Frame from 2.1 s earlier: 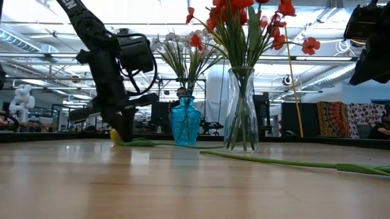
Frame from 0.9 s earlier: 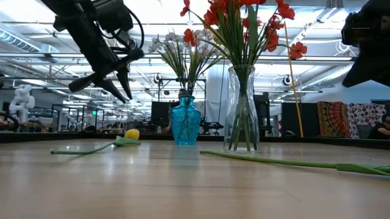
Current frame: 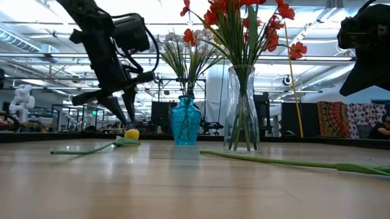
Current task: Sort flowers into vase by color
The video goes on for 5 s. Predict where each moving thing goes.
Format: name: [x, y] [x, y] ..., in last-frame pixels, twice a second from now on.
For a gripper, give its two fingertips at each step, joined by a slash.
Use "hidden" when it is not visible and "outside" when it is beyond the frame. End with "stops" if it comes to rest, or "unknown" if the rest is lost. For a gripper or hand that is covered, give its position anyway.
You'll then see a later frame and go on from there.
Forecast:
yellow tulip: [113, 143] [112, 144] [97, 128] [82, 113] [136, 12] [171, 9] [178, 26] [184, 44] [185, 65] [184, 70] [182, 65]
robot's left gripper: [126, 123]/[133, 121] [122, 143]/[128, 142] [116, 147]/[118, 147] [110, 107]/[110, 107] [140, 2]/[140, 2] outside outside [186, 13]/[186, 13] [187, 46]/[188, 45] [184, 46]/[187, 42] [157, 44]/[160, 41]
robot's right gripper: [341, 94]/[341, 94] [343, 93]/[343, 93] [345, 93]/[345, 93] [345, 93]/[345, 93] [335, 90]/[335, 90] [334, 91]/[334, 91] [333, 91]/[333, 91] [334, 100]/[334, 100] [330, 97]/[330, 97] [328, 93]/[328, 93] [328, 94]/[328, 94]

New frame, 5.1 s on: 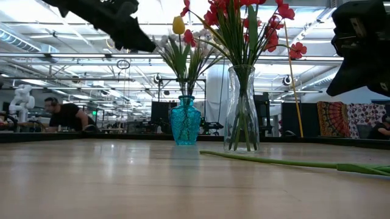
yellow tulip: [181, 64] [195, 67] stops
yellow tulip: [326, 165] [326, 165] [326, 165] [326, 165] [326, 165] [326, 165] [333, 163] [341, 160] [325, 148] [290, 145] [288, 165]
robot's left gripper: [153, 49]/[155, 45] [134, 70]/[137, 65] [128, 74]/[130, 70] [109, 84]/[109, 80] [103, 85]/[102, 80] [102, 83]/[100, 78] [101, 83]/[99, 77] [102, 83]/[100, 77] [112, 78]/[112, 71] stops
robot's right gripper: [328, 94]/[328, 94] [356, 102]/[356, 102] [377, 91]/[377, 91] [365, 64]/[365, 64] outside outside outside outside [350, 133]/[345, 132] [341, 92]/[322, 88] [339, 88]/[357, 88]

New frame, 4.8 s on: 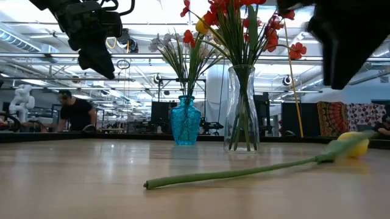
yellow tulip: [285, 164] [291, 165] [291, 165] [292, 166] [298, 158] [325, 103] [341, 71] hidden hidden hidden [114, 5]
robot's left gripper: [112, 77]/[112, 71] [112, 77]/[112, 70] [109, 79]/[109, 72] [109, 79]/[109, 72] [109, 79]/[108, 73] [108, 79]/[107, 72] [113, 75]/[112, 68] [127, 62]/[127, 52] [148, 5]/outside outside outside
robot's right gripper: [337, 88]/[328, 85] [303, 88]/[330, 93] [307, 116]/[336, 120] [307, 142]/[337, 145] [330, 176]/[340, 176] [369, 154]/[370, 154] [338, 30]/[338, 30] outside outside outside outside

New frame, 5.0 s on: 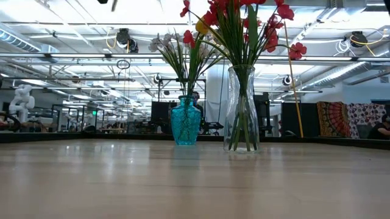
yellow tulip: [115, 4] [113, 9] [116, 12] [121, 13] [125, 14] [141, 21] [160, 30] [180, 39] [183, 61] [183, 67] [181, 70]
robot's left gripper: outside outside outside outside outside outside [177, 20]/[177, 20] [186, 38]/[186, 37] [190, 58]/[190, 57] [185, 71]/[185, 71] [186, 68]/[188, 64]
robot's right gripper: outside outside outside outside outside outside outside [316, 24]/[316, 24] [310, 35]/[310, 35] stops

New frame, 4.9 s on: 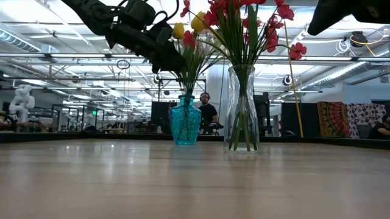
yellow tulip: [182, 71] [175, 67] stops
robot's left gripper: [186, 68]/[189, 65] [170, 60]/[172, 55] [146, 47]/[146, 41] [139, 46]/[138, 40] [122, 52]/[122, 52] [102, 39]/[102, 39] [87, 32]/[87, 32] [83, 43]/[83, 43] stops
robot's right gripper: [311, 35]/[311, 35] [319, 37]/[319, 37] [335, 34]/[335, 34] [331, 48]/[331, 48] [330, 61]/[330, 61] [326, 56]/[326, 57] [322, 51]/[322, 51] [320, 50]/[320, 50] [320, 80]/[320, 80] [312, 85]/[312, 85] [309, 51]/[309, 51]

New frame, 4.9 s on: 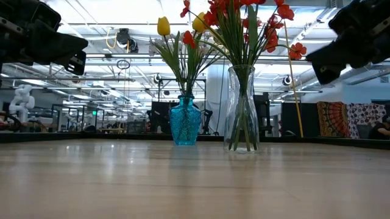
robot's right gripper: [306, 60]/[306, 60] [314, 45]/[314, 45] [312, 46]/[312, 46] [312, 52]/[312, 52] stops

